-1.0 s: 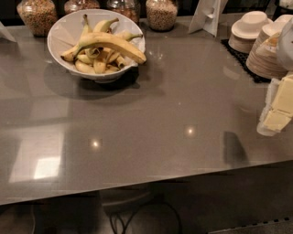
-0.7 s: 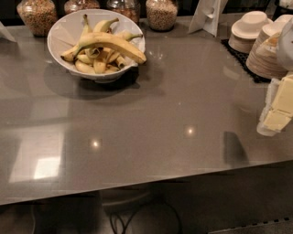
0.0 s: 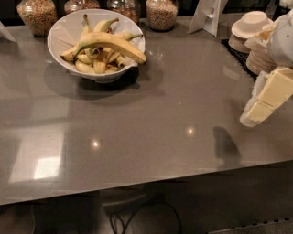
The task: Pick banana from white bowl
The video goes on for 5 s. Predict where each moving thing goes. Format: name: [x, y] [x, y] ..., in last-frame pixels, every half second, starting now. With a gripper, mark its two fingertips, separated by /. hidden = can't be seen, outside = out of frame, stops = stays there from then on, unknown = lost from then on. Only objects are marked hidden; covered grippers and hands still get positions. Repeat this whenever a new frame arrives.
robot gripper: [246, 122]/[247, 44] [218, 106]/[224, 32] [190, 91]/[198, 22] [164, 79]/[173, 16] [144, 69]/[153, 10] [133, 70]/[142, 13] [123, 70]/[130, 16] [118, 67]/[125, 19] [114, 63]/[120, 26] [108, 60]/[114, 37] [107, 60]/[113, 38]

